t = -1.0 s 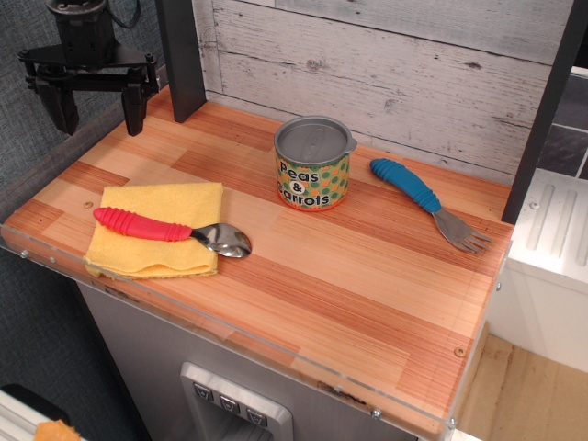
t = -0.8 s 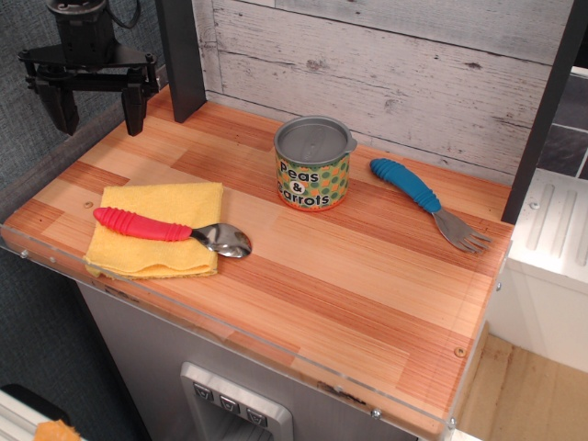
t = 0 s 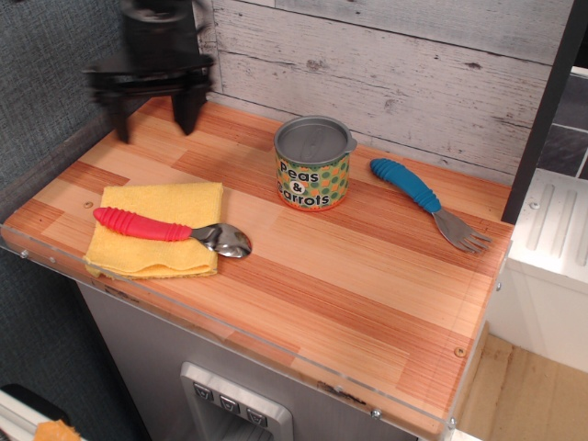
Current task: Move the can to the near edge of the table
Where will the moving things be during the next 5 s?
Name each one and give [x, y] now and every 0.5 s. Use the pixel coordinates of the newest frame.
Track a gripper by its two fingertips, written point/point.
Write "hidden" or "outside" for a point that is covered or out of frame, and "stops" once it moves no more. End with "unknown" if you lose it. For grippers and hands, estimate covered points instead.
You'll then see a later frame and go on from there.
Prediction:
peas and carrots can: [313, 164] [313, 164] [313, 164] [313, 166] [313, 176] [319, 195] [334, 220] [354, 267] [373, 305] [376, 309] [377, 310]
black robot gripper: [124, 141]/[187, 133] [188, 137]/[244, 124] [225, 138]/[279, 123] [256, 144]/[311, 131] [266, 162]/[327, 150] [276, 182]/[342, 170] [288, 207]/[358, 193] [305, 249]/[382, 234] [321, 283]/[402, 269] [312, 265]/[389, 256] [285, 224]/[355, 223]

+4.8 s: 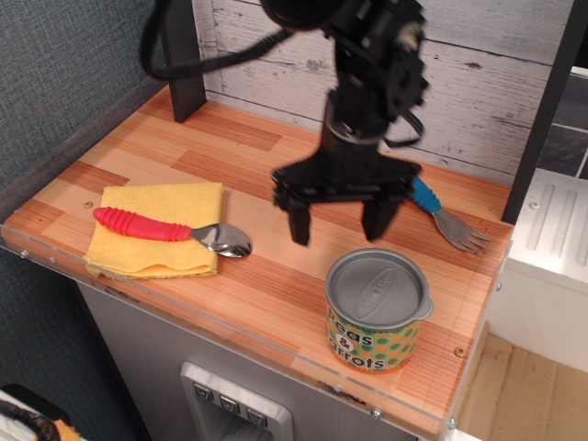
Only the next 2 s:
black robot gripper: [301, 244]/[372, 239] [261, 192]/[328, 199] [204, 171]/[268, 184] [145, 149]/[206, 159] [123, 129]/[186, 136]

